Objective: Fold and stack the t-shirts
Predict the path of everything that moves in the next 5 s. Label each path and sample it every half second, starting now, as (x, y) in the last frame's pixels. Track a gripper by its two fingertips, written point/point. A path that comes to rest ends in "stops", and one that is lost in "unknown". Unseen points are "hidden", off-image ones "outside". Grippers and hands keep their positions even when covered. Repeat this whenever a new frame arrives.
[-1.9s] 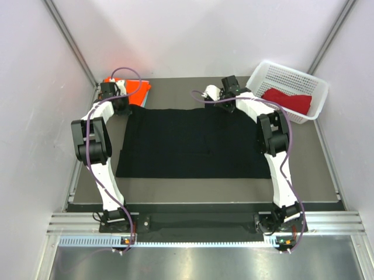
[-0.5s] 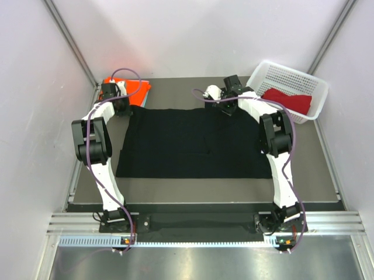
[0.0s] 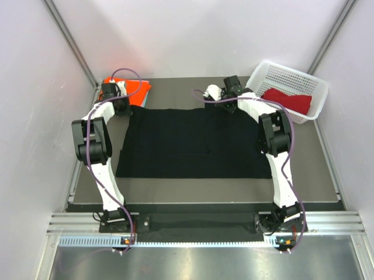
black t-shirt: (196, 143) (197, 143) (198, 142) (199, 143) (199, 144) (199, 147) (200, 150) stops
robot's left gripper: (132, 114)/(132, 114) (131, 114)/(131, 114) (128, 115)/(128, 115) (125, 117)/(125, 117) (124, 120)/(124, 120) (124, 125)/(124, 125) (117, 134)/(120, 133) (115, 127)/(120, 124) (120, 136)/(126, 133) (123, 136)/(128, 134) (127, 134)/(128, 134)
robot's right gripper: (227, 109)/(227, 109) (233, 108)/(233, 108) (235, 108)/(235, 108) (233, 112)/(233, 112) (236, 113)/(236, 113) (238, 123)/(238, 123) (235, 138)/(237, 137) (233, 131)/(238, 130) (249, 130)/(256, 130) (249, 129)/(255, 129) (248, 131)/(253, 131)

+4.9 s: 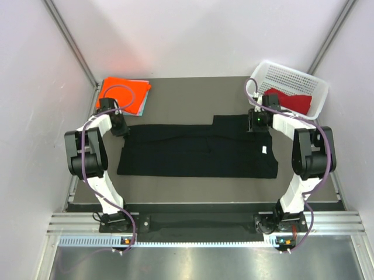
robot's left gripper: (127, 134)/(128, 134) (126, 133)/(126, 133) (125, 132)/(125, 132) (124, 135)/(125, 134) (120, 132)/(124, 130) (125, 138)/(127, 137) (128, 129)/(131, 128) (147, 127)/(149, 126) (152, 127)/(154, 126) (155, 128)/(158, 127) (162, 136)/(164, 135)
robot's right gripper: (248, 130)/(253, 130) (251, 131)/(251, 131) (256, 123)/(256, 123) (257, 140)/(257, 140) (255, 139)/(257, 140) (254, 140)/(258, 141) (253, 137)/(257, 137) (251, 129)/(256, 129) (253, 132)/(257, 133) (252, 134)/(252, 134) (251, 140)/(251, 140)

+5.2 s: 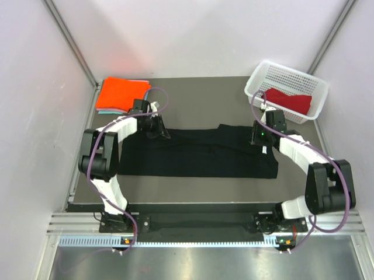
robot's left gripper: (167, 138)/(169, 137) (167, 140)/(169, 139) (167, 140)/(169, 140) (168, 140)/(170, 140) (177, 141)/(180, 141) (187, 142)/(189, 141) (189, 145)/(191, 145) stops
robot's right gripper: (251, 140)/(255, 141) (251, 135)/(257, 136) (252, 135)/(253, 135) (250, 145)/(252, 145) (248, 145)/(248, 145) (248, 146)/(253, 147) (252, 133)/(258, 134) (251, 132)/(256, 133) (252, 130)/(252, 130) (251, 132)/(257, 133) (250, 133)/(257, 134)

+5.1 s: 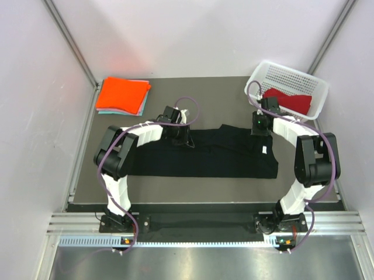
robot's left gripper: (191, 147)/(194, 146) (191, 147)/(194, 146) (191, 145)/(194, 145) (188, 136)/(191, 136) (173, 134)/(176, 133) (171, 134)/(175, 133) stops
robot's right gripper: (252, 134)/(255, 134) (253, 130)/(253, 130) (234, 149)/(234, 149) (235, 158)/(241, 157) (226, 140)/(233, 138) (223, 140)/(229, 138) (219, 142)/(219, 142) (219, 146)/(224, 144) (226, 139)/(232, 137) (223, 140)/(229, 138) (221, 139)/(223, 138)

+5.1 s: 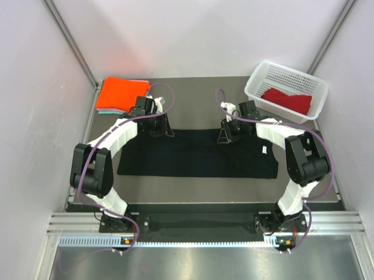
robot's left gripper: (170, 136)/(173, 135) (176, 139)/(180, 138) (199, 146)/(203, 146) (206, 149)/(209, 149) stops
robot's right gripper: (218, 142)/(220, 141) (213, 149)/(218, 147) (232, 157)/(238, 157) (239, 169)/(244, 171) (237, 169)/(241, 172) (239, 170)/(240, 170) (240, 166)/(241, 166) (236, 168)/(241, 172) (235, 168)/(240, 173) (234, 167)/(237, 170) (241, 167)/(241, 167)

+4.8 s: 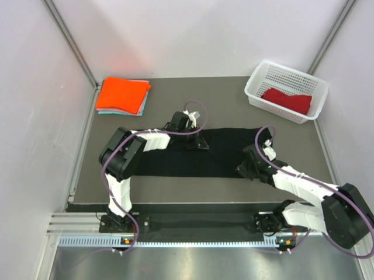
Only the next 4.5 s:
robot's left gripper: (208, 148)/(208, 148) (206, 150)/(206, 150) (204, 161)/(204, 161) (204, 168)/(204, 168) (202, 166)/(204, 166) (192, 150)/(194, 150) (189, 149)/(192, 148) (206, 159)/(207, 159) (210, 171)/(210, 171) (215, 163)/(215, 163)
robot's right gripper: (238, 169)/(238, 169) (242, 168)/(242, 168) (243, 172)/(243, 172) (245, 177)/(245, 177) (245, 175)/(245, 175) (242, 160)/(242, 160) (241, 150)/(241, 150) stops

